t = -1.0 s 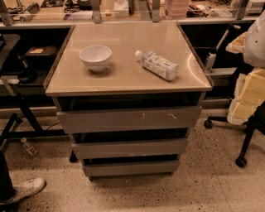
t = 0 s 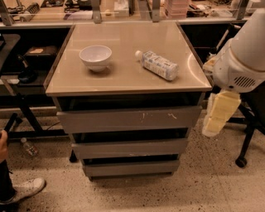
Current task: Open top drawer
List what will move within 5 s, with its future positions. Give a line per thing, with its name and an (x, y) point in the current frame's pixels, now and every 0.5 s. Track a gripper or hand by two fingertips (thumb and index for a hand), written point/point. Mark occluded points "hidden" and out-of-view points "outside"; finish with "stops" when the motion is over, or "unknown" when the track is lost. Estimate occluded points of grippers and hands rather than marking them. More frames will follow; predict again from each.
gray top drawer: (129, 89) (129, 89) (129, 89) (129, 89) (129, 89) (129, 89) (129, 89) (129, 89) (129, 89) (129, 95) (130, 104)
gripper with yellow fingers: (208, 133)/(204, 67) (191, 139)/(187, 77) (184, 145)/(181, 84) (175, 149)/(173, 93) (159, 154)/(162, 106) (151, 150)/(156, 108) (145, 144)/(151, 106) (144, 145)/(150, 107) (143, 145)/(149, 108) (147, 155)/(152, 115) (154, 169)/(158, 125)
human hand: (3, 131)/(0, 140) (6, 132)/(0, 143) outside (1, 131)/(0, 141) (1, 121)/(0, 131) (5, 118)/(1, 129) (12, 116)/(6, 128) (11, 131)/(3, 143) (9, 145)/(1, 158) (3, 155)/(0, 166) (1, 158)/(0, 169)

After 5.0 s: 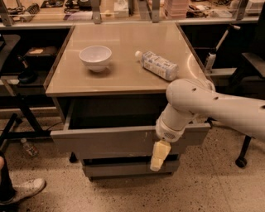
gray top drawer: (130, 104) (130, 112) (130, 117) (130, 121) (130, 125) (130, 125) (130, 125) (130, 125) (130, 128) (131, 132) (131, 134)
gripper with yellow fingers: (154, 169)/(158, 125) (161, 180)/(162, 133) (170, 189)/(168, 139) (180, 198)/(175, 144) (190, 207)/(182, 150) (179, 197)/(173, 141) (164, 188)/(159, 135) (164, 198)/(159, 147) (171, 204)/(165, 152) (178, 208)/(171, 155) (184, 210)/(176, 157)

